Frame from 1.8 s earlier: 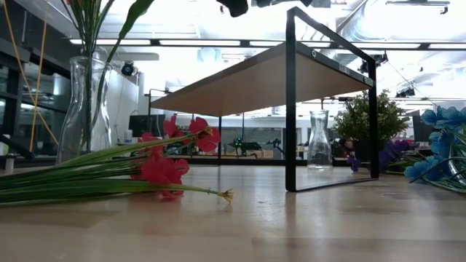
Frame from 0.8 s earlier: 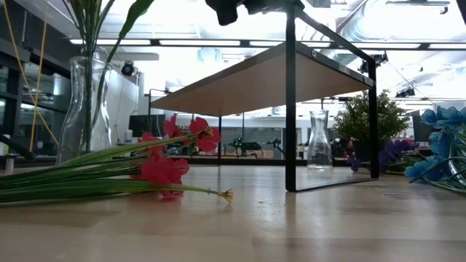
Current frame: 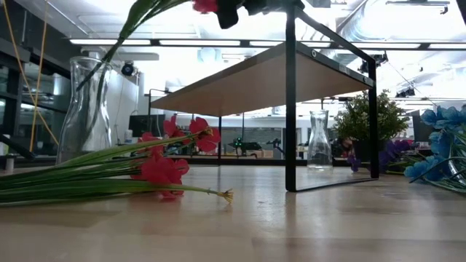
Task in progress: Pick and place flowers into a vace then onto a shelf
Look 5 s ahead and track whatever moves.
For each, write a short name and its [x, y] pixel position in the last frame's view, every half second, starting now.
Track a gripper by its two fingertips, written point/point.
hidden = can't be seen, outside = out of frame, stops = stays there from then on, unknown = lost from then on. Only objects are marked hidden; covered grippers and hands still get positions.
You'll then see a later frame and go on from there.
red flower bouquet: [142, 19] [111, 25] [107, 27] [103, 29] [103, 29] [103, 29] [103, 29] [103, 29] [101, 29] [95, 31] [97, 31]
robot's right gripper: outside/[204, 1] outside/[202, 13] [218, 2]/[201, 18] [218, 2]/[201, 18] outside/[200, 14] outside outside [180, 8]/[170, 27] outside/[119, 15] outside outside

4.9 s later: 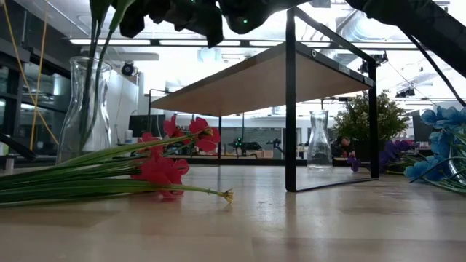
red flower bouquet: [97, 31] [100, 32] [101, 33] [103, 39] [102, 38] [103, 41] [104, 43] [101, 45] [84, 47] [75, 48] [75, 48]
green leaf stem: [100, 61] [102, 62] [103, 63] [105, 67] [103, 67] [104, 68] stops
robot's right gripper: outside outside [102, 0]/[102, 0] [102, 7]/[102, 7] [98, 7]/[98, 7] [98, 6]/[98, 6] [100, 22]/[100, 24] [101, 14]/[100, 30] [146, 8]/[140, 27] [205, 2]/[196, 25] outside

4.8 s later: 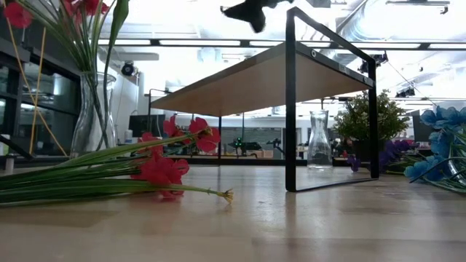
robot's right gripper: outside/[223, 11] outside outside outside outside outside outside outside outside outside outside

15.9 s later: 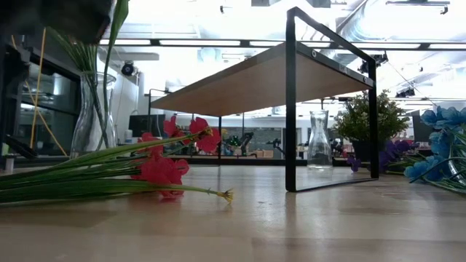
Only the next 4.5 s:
red flower bouquet: [109, 170] [109, 170] [103, 170] [89, 170] [98, 107] [133, 31] [182, 2] hidden hidden hidden

